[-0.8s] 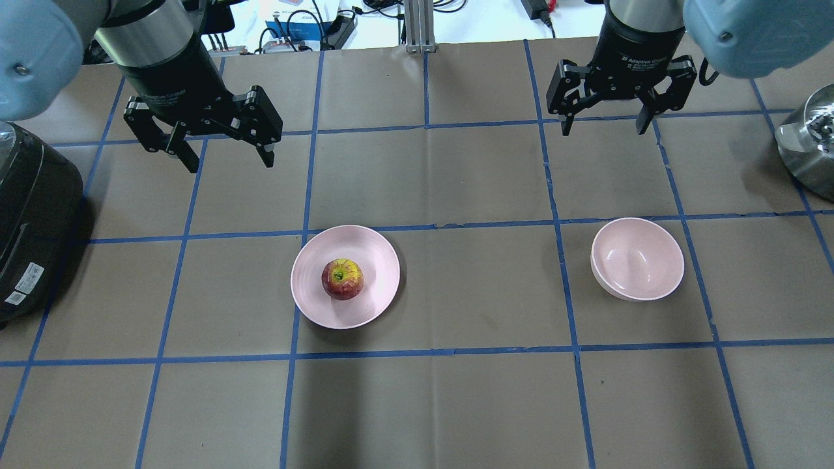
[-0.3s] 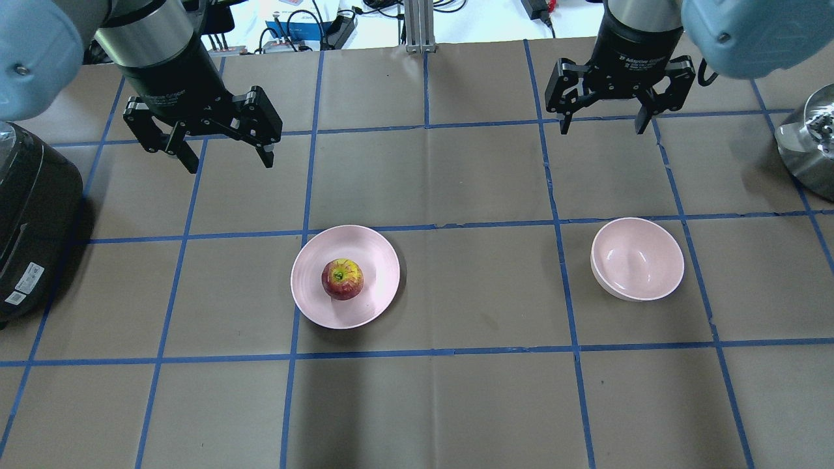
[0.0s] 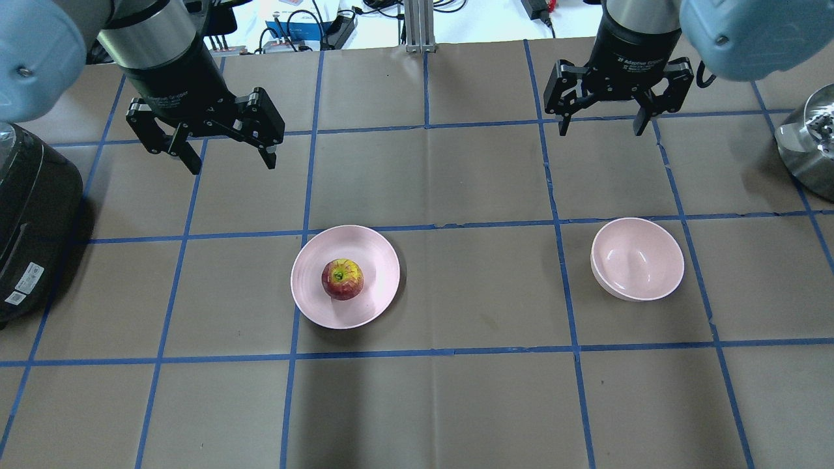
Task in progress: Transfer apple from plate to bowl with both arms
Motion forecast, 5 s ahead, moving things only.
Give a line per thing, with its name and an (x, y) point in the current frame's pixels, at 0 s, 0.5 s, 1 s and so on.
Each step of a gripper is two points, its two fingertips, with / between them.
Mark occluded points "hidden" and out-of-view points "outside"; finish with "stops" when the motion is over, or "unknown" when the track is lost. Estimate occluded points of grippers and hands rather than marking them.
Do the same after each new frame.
red-yellow apple: (343, 279) (343, 279) (343, 279) (343, 279) (343, 279) (343, 278) (342, 274) (339, 260) (350, 239) (401, 231) (472, 233)
pink bowl: (637, 259) (637, 259) (637, 259) (637, 259) (631, 255) (616, 243) (549, 234) (505, 237) (496, 249) stops
robot's left gripper: (204, 171)/(272, 165) (247, 221)/(310, 218) (280, 242)/(335, 239) (298, 260)/(349, 258) (308, 272)/(358, 270) (321, 275)/(368, 275) (326, 279)/(365, 280) (324, 259)/(363, 259) (324, 239)/(369, 236) (385, 234)/(426, 225) (460, 228)/(495, 211)
robot's right gripper: (565, 129)/(633, 130) (596, 146)/(662, 145) (655, 198)/(714, 197) (648, 232)/(702, 232) (660, 256)/(688, 257) (659, 244)/(661, 245) (593, 222)/(596, 223) (538, 250)/(542, 251) (536, 234)/(567, 240) (605, 144)/(665, 154) (642, 92)/(711, 101)

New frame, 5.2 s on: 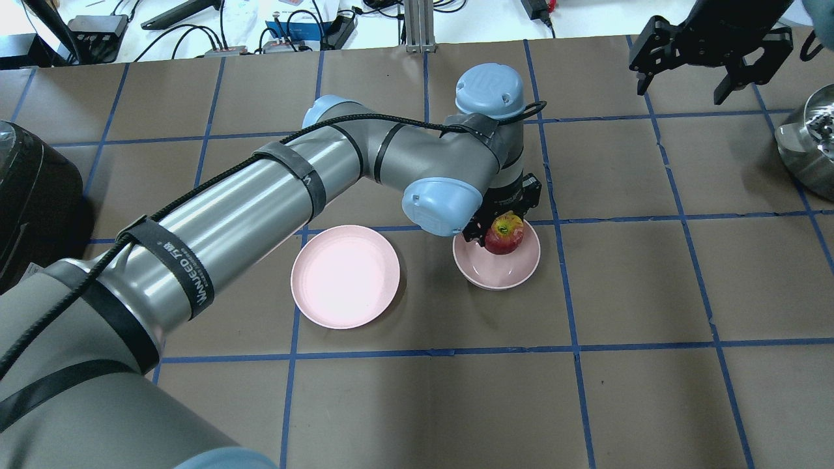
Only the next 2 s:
red-yellow apple: (503, 233) (505, 250) (504, 255) stops
robot's left gripper: (480, 240)/(514, 223) (484, 257)/(519, 239) (471, 238)/(518, 217) (366, 194)/(425, 177) (242, 171)/(308, 168)
robot's right gripper: (643, 89)/(714, 98) (644, 92)/(714, 101) (639, 95)/(710, 103) (587, 107)/(656, 110) (563, 113)/(631, 114)

